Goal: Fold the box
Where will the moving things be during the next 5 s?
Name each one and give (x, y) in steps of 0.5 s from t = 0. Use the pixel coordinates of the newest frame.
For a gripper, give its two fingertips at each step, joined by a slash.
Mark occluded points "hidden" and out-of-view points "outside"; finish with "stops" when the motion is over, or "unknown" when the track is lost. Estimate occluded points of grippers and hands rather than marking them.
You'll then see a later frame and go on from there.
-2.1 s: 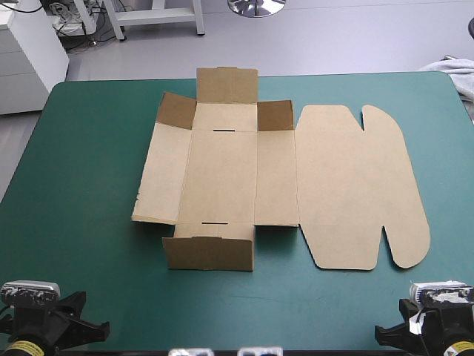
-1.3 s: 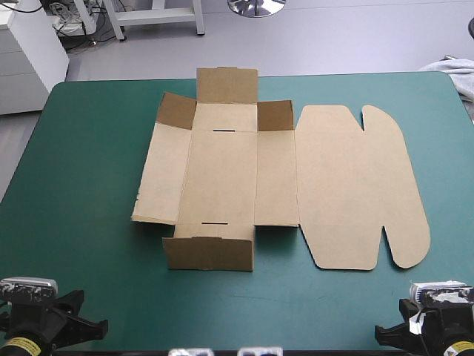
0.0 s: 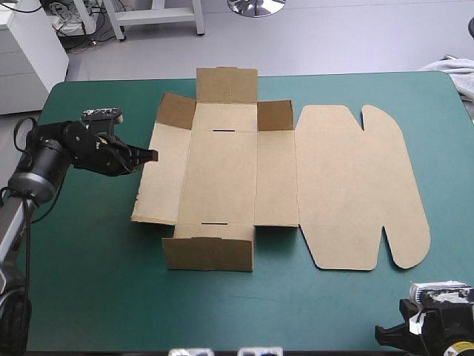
brown cardboard box: (281, 177) (281, 177) (281, 177) (281, 177) (279, 178) (275, 179) (272, 186) (272, 215) (284, 228) (296, 242) (296, 243)
left gripper: (133, 169)/(140, 168) (119, 165)/(119, 171) (126, 170)/(123, 177) (142, 176)/(131, 186) (152, 177)/(141, 186) (159, 175)/(152, 181) (167, 171)/(164, 173) (188, 158)/(185, 157) (212, 159)/(211, 157) (237, 160)/(238, 156) (243, 160)/(244, 155)
right gripper: (400, 300)/(407, 300) (400, 300)/(407, 300) (400, 300)/(407, 300) (400, 300)/(407, 300) (400, 300)/(407, 300) (400, 300)/(407, 300) (400, 300)/(407, 300) (400, 300)/(407, 300) (400, 300)/(407, 300) (400, 300)/(407, 300) (404, 261)/(410, 259)

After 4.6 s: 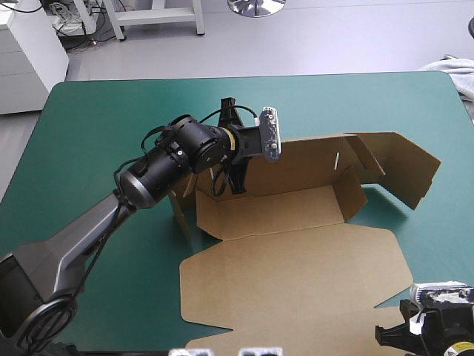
brown cardboard box: (298, 244) (296, 243) (294, 242) (292, 241) (292, 241) (291, 241) (288, 243) stops
left gripper: (241, 160)/(242, 156) (243, 160)/(244, 155) (245, 159)/(246, 154) (247, 159)/(247, 154) (247, 159)/(247, 154) (247, 159)/(247, 154) (247, 159)/(247, 154) (248, 158)/(248, 153) stops
right gripper: (400, 300)/(407, 300) (405, 253)/(411, 251) (411, 205)/(416, 202) (416, 158)/(419, 153) (386, 134)/(389, 129) (363, 120)/(366, 116) (362, 146)/(365, 143) (354, 174)/(356, 169) (349, 195)/(351, 182) (352, 202)/(351, 181) (346, 195)/(351, 181)

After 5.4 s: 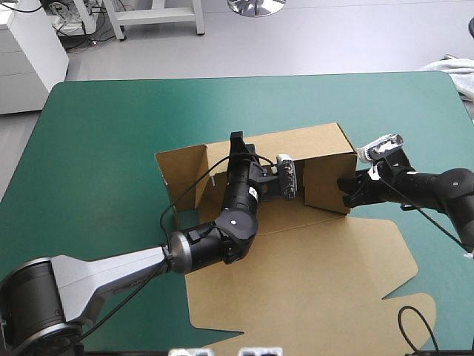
brown cardboard box: (286, 243) (287, 242) (287, 242) (287, 242) (291, 242) (295, 242) (294, 242) (280, 233) (269, 228) (257, 242) (257, 245)
left gripper: (249, 156)/(250, 150) (250, 156)/(253, 149) (251, 157)/(253, 149) (259, 172)/(258, 140) (271, 174)/(274, 145) (282, 176)/(290, 149) (234, 124)/(240, 93) (119, 109)/(124, 88) (33, 115)/(37, 105) (23, 136)/(27, 129) (40, 147)/(45, 146)
right gripper: (338, 182)/(353, 178) (337, 168)/(353, 168) (338, 168)/(353, 167) (339, 168)/(353, 167) (342, 167)/(355, 167) (345, 167)/(357, 166) (334, 164)/(346, 163) (322, 149)/(334, 149) (321, 146)/(331, 146) (307, 170)/(316, 168) (301, 167)/(312, 165)

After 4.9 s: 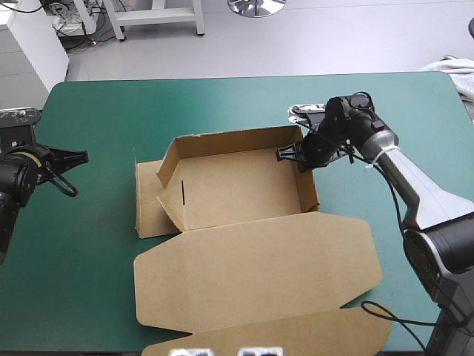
brown cardboard box: (256, 245) (258, 245) (258, 245) (258, 245) (258, 245) (261, 222) (265, 199) (248, 198) (244, 201) (240, 204) (237, 206)
left gripper: (39, 148)/(44, 146) (42, 147)/(48, 147) (50, 154)/(56, 154) (52, 160)/(57, 159) (54, 165)/(59, 164) (80, 157)/(83, 159) (105, 148)/(108, 154) (135, 127)/(136, 133) (144, 136)/(145, 142) (146, 136)/(146, 142) (147, 137)/(148, 143)
right gripper: (301, 171)/(309, 168) (305, 150)/(324, 149) (315, 106)/(339, 105) (305, 138)/(326, 135) (294, 170)/(313, 164) (310, 142)/(325, 139) (325, 114)/(336, 114) (310, 113)/(322, 113) (294, 112)/(305, 112) (286, 114)/(298, 115) (278, 116)/(290, 117)

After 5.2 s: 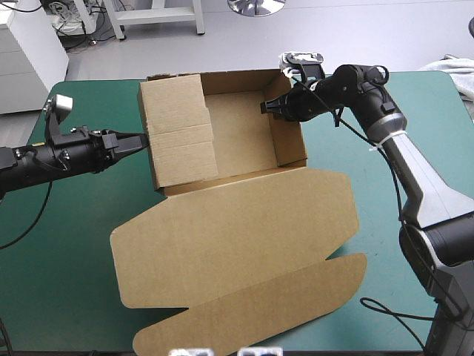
brown cardboard box: (236, 207) (230, 213) (224, 220) (228, 225) (234, 234) (228, 249) (233, 251) stops
left gripper: (148, 137)/(148, 143) (145, 148)/(144, 155) (143, 159)/(139, 167) (146, 173)/(138, 176) (158, 175)/(150, 176) (169, 181)/(160, 179) (180, 179)/(172, 178) (186, 178)/(169, 176) (187, 162)/(158, 161) (171, 136)/(141, 136) (137, 122)/(105, 124)
right gripper: (276, 117)/(287, 118) (270, 122)/(281, 122) (264, 127)/(276, 127) (270, 135)/(280, 134) (285, 147)/(294, 144) (289, 176)/(298, 173) (295, 183)/(305, 180) (286, 185)/(311, 179) (286, 167)/(307, 162) (287, 139)/(310, 136) (301, 123)/(326, 122)

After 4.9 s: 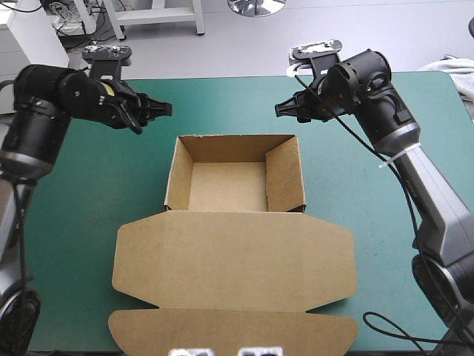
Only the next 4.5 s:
brown cardboard box: (234, 249) (234, 249) (234, 249) (236, 251) (238, 252) (319, 215) (377, 224) (415, 230) (420, 231) (427, 233)
left gripper: (153, 119)/(121, 121) (99, 150)/(69, 150) (98, 241)/(73, 239) (93, 268)/(84, 267) (88, 294)/(96, 295) (85, 293)/(92, 294) (84, 293)/(92, 294) (84, 293)/(92, 294) (83, 293)/(90, 293) (79, 292)/(86, 293)
right gripper: (301, 122)/(326, 120) (299, 133)/(323, 132) (291, 159)/(312, 156) (289, 167)/(305, 164) (288, 175)/(298, 171) (374, 132)/(384, 131) outside outside outside outside

